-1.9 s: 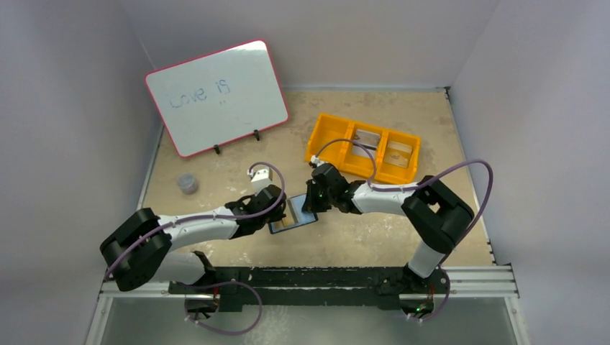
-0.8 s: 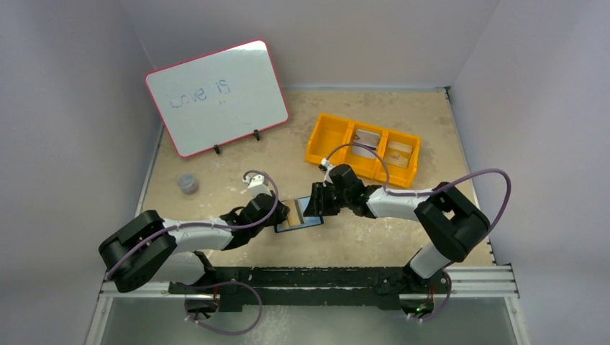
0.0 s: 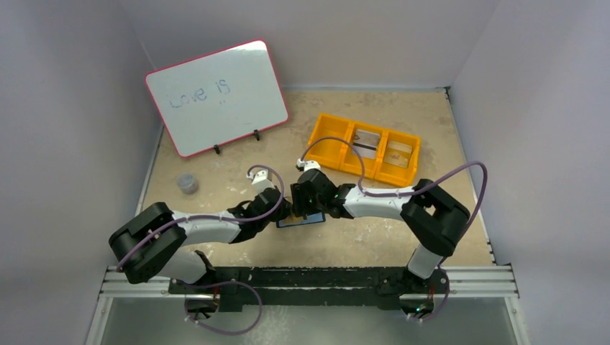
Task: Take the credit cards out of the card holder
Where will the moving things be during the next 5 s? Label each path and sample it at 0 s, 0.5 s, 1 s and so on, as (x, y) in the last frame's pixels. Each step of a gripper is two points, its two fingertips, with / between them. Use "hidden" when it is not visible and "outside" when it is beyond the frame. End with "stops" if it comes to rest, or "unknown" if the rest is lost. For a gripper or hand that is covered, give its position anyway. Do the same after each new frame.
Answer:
blue card holder: (300, 211) (298, 211) (298, 211) (299, 210) (309, 210) (319, 208) stops
gold credit card with black stripe: (294, 210) (289, 211) (286, 212) (280, 213) (265, 209) (277, 199) (295, 175) (306, 174) (309, 173) (311, 170) (358, 122)
left gripper: (292, 209)/(291, 205) (288, 211)/(287, 207) (283, 213)/(282, 209) (276, 215)/(275, 212) (266, 213)/(265, 209) (276, 200)/(275, 196) (290, 174)/(289, 171) (301, 173)/(300, 170) (302, 172)/(301, 169) (301, 171)/(292, 165) (283, 171)/(266, 152)
right gripper: (295, 214)/(295, 207) (295, 215)/(293, 207) (295, 214)/(293, 207) (295, 213)/(293, 206) (304, 212)/(301, 205) (321, 186)/(314, 177) (310, 181)/(302, 177) (308, 177)/(305, 174) (312, 175)/(311, 173) (316, 171)/(315, 168) (364, 129)/(362, 124)

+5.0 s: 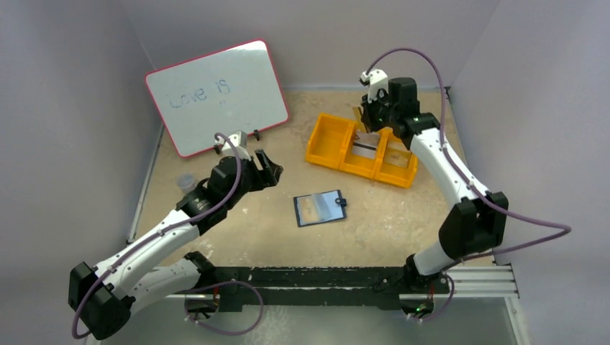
gold credit card with black stripe: (361, 118) (383, 133) (404, 149) (399, 154) (386, 156) (380, 158) (378, 162) stops
orange three-compartment bin: (363, 150) (363, 150) (363, 150) (362, 150) (352, 148) (347, 147) stops
left gripper: (282, 171)/(264, 152) (276, 173)/(256, 154) (274, 172)/(258, 152) (272, 172)/(258, 152) (270, 172)/(258, 152) (268, 172)/(257, 151) (268, 173)/(258, 151) (268, 179)/(258, 155) (267, 184)/(255, 159) (265, 186)/(248, 163) (263, 187)/(244, 166)
right gripper: (367, 126)/(365, 121) (385, 135)/(382, 132) (410, 153)/(407, 150) (403, 156)/(400, 153) (390, 157)/(386, 154) (384, 158)/(380, 155) (383, 154)/(373, 144) (367, 151)/(355, 139) (341, 164)/(329, 151) (321, 195)/(309, 181) (307, 215)/(296, 201)

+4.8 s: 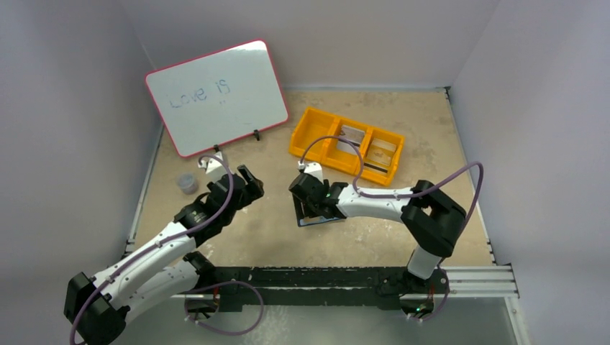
left gripper: (263, 187)/(244, 166) (263, 187)/(244, 167) (268, 189)/(250, 167) (275, 189)/(257, 167) (286, 194)/(270, 172) (297, 203)/(288, 186) (304, 209)/(299, 195) (303, 210)/(300, 198) (302, 212)/(301, 200) stops
right gripper: (307, 215)/(296, 201) (307, 215)/(296, 201) (309, 214)/(301, 204) (312, 214)/(308, 206) (315, 213)/(312, 207) (314, 211)/(312, 206) (314, 210)/(312, 207) (318, 210)/(316, 206) stops

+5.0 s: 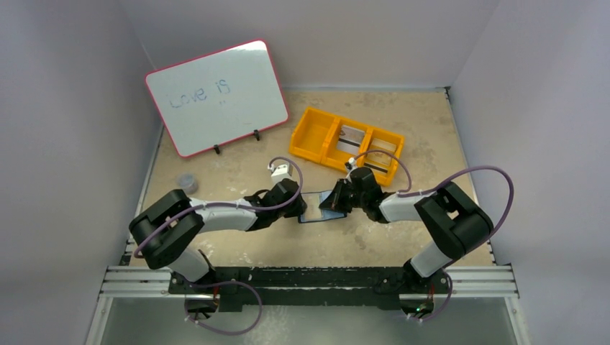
blue card holder: (322, 207) (323, 206) (324, 205) (325, 205) (326, 204) (329, 202) (332, 201) stops
left gripper: (306, 209)/(304, 201) (306, 209)/(304, 201) (309, 207)/(307, 200) (312, 205)/(309, 199) (309, 210)/(307, 202) (302, 212)/(302, 203) (292, 208)/(292, 197) (284, 207)/(282, 195) (280, 208)/(278, 196) stops
right gripper: (321, 209)/(319, 205) (322, 208)/(321, 204) (323, 208)/(321, 204) (323, 206)/(321, 202) (324, 205)/(322, 201) (326, 204)/(324, 200) (328, 195)/(322, 188) (322, 199)/(315, 190) (318, 205)/(313, 197) (321, 208)/(316, 201) (320, 214)/(316, 208)

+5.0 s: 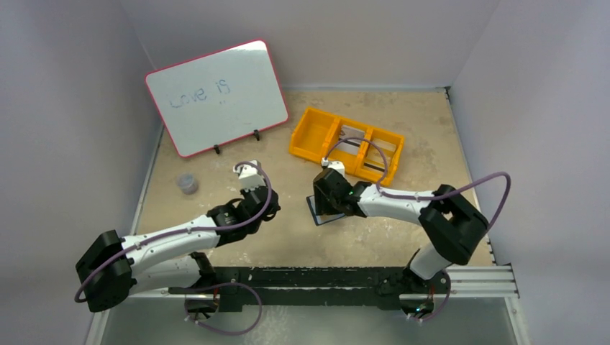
blue card holder: (333, 206) (321, 203) (312, 201) (312, 200) (313, 198) (317, 195) (317, 194) (317, 194) (310, 198) (303, 202) (302, 203)
left gripper: (279, 210)/(277, 197) (275, 212)/(275, 199) (271, 213)/(270, 199) (263, 203)/(252, 186) (258, 200)/(239, 179) (258, 200)/(239, 179) (272, 195)/(254, 172) (286, 189)/(271, 165) (289, 191)/(274, 168) (292, 192)/(277, 170) (293, 197)/(279, 179)
right gripper: (320, 214)/(316, 208) (317, 210)/(313, 204) (313, 208)/(308, 200) (310, 219)/(297, 204) (308, 226)/(289, 208) (310, 218)/(295, 203) (311, 210)/(300, 199) (311, 201)/(305, 196) (307, 204)/(302, 200) (303, 206)/(300, 204) (302, 206)/(299, 204)

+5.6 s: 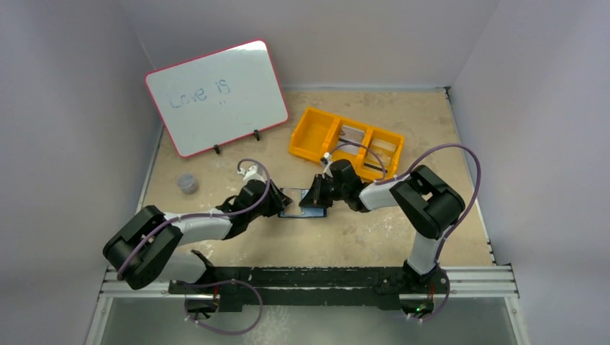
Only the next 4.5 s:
blue card holder: (302, 203) (304, 203) (307, 202) (308, 202) (309, 201) (310, 201) (313, 200) (314, 200) stops
left gripper: (293, 202)/(282, 191) (298, 200)/(287, 189) (302, 197)/(293, 187) (305, 195)/(297, 186) (308, 194)/(300, 186) (308, 194)/(300, 186) (308, 195)/(300, 187) (308, 195)/(301, 187) (308, 193)/(300, 185) (297, 187)/(285, 169)
right gripper: (301, 206)/(299, 203) (305, 204)/(302, 201) (310, 202)/(307, 199) (311, 202)/(308, 199) (309, 203)/(306, 199) (309, 205)/(306, 201) (310, 206)/(307, 203) (309, 208)/(306, 204) (312, 208)/(308, 204) (317, 206)/(311, 200)

